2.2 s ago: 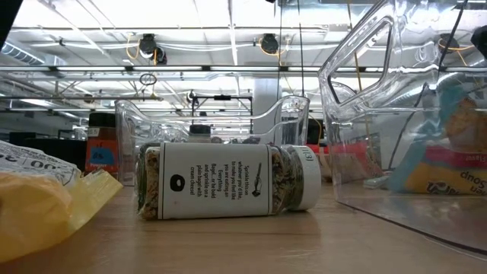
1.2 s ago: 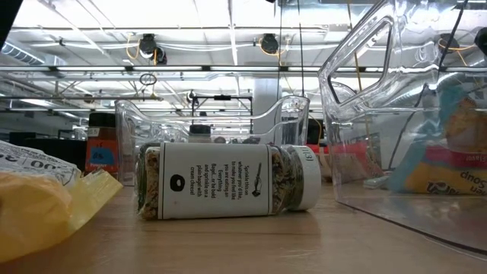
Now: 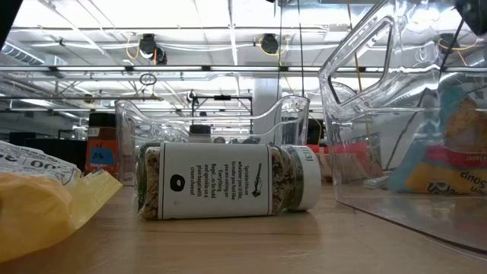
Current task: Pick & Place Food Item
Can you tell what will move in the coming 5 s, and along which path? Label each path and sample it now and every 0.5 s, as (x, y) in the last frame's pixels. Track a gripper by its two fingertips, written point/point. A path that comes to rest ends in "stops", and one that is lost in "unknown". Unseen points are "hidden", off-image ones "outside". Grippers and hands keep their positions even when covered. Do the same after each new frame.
robot's right gripper: outside/(484, 2) outside outside outside outside outside outside outside stops

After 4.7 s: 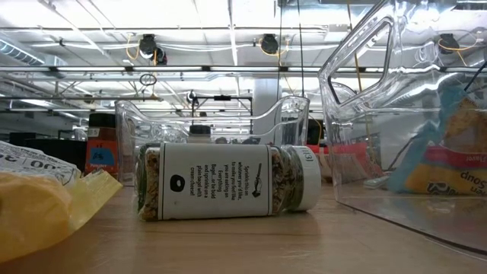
brown spice pouch: (122, 148) (122, 148) (122, 148) (122, 148) (122, 148) (122, 148) (122, 148) (122, 148) (122, 148) (163, 120) (207, 89)
robot's left gripper: outside outside (150, 51)/(164, 40) (138, 74)/(159, 67) (135, 78)/(158, 71) (111, 94)/(137, 92) (104, 117)/(130, 116) (110, 120)/(122, 120) (117, 121)/(118, 121) (118, 102)/(118, 102) (176, 29)/(176, 29)
robot's right gripper: outside outside outside outside outside/(338, 7) outside/(338, 8) outside/(338, 8) outside/(338, 8) outside/(338, 8) outside/(338, 8) outside/(330, 0)

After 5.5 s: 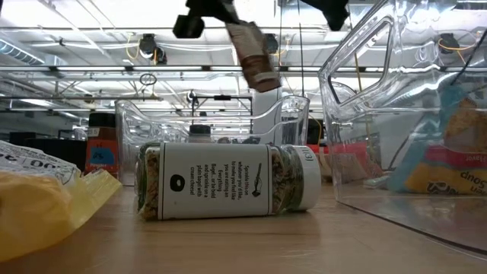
brown spice pouch: (253, 56) (270, 43) (286, 31) (293, 27) (298, 24) (303, 20) (305, 17) (305, 21) (306, 24) (306, 18) (306, 11)
robot's left gripper: (237, 23)/(237, 23) outside outside outside outside outside outside outside outside outside outside
robot's right gripper: outside outside/(279, 10) outside/(274, 3) outside outside outside outside outside outside outside outside

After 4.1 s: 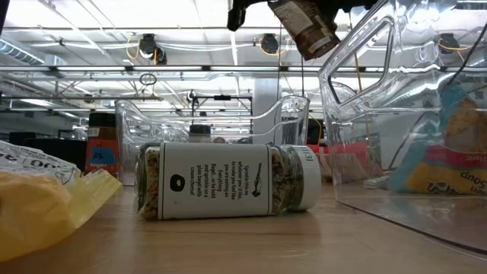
brown spice pouch: (306, 24) (306, 17) (306, 9) (306, 2) (305, 4) (306, 3) (302, 8) (292, 21) (283, 33) (274, 44) (280, 42)
robot's left gripper: outside outside outside outside outside outside outside outside (278, 4)/(278, 4) (273, 14)/(273, 13) (274, 12)/(274, 12)
robot's right gripper: outside outside outside outside outside outside outside outside outside/(284, 2) outside/(277, 15) (283, 14)/(281, 19)

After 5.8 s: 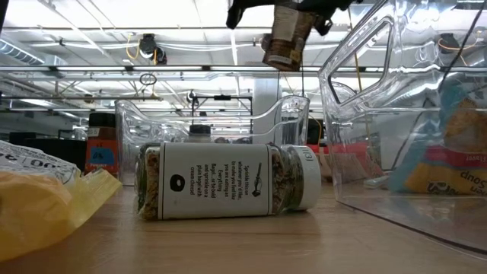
brown spice pouch: (289, 37) (322, 22) (354, 7) (368, 12) (370, 30) (372, 53) (372, 96) (374, 122) (376, 122) stops
robot's right gripper: (297, 7)/(297, 7) outside outside outside outside outside (350, 37)/(350, 37) (348, 66)/(348, 66) (345, 55)/(344, 62) (350, 13)/(346, 33) outside

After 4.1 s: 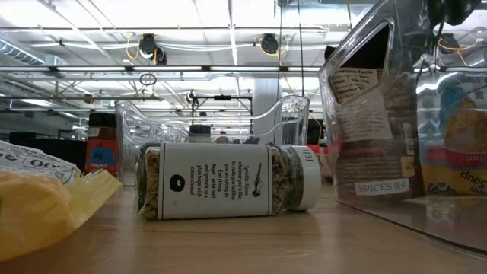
red and white snack bag: (342, 162) (342, 162) (342, 162) (342, 162) (342, 162) (342, 162) (342, 162) (342, 162) (342, 162) (342, 160) (340, 143)
robot's left gripper: outside outside outside outside outside outside (255, 2)/outside (253, 8)/outside stops
robot's right gripper: (345, 54)/(344, 63) outside/(345, 13) outside outside outside outside (324, 14)/(318, 27) (326, 90)/(324, 92) (341, 134)/(337, 129) (366, 154)/(365, 152) (349, 101)/(349, 101)

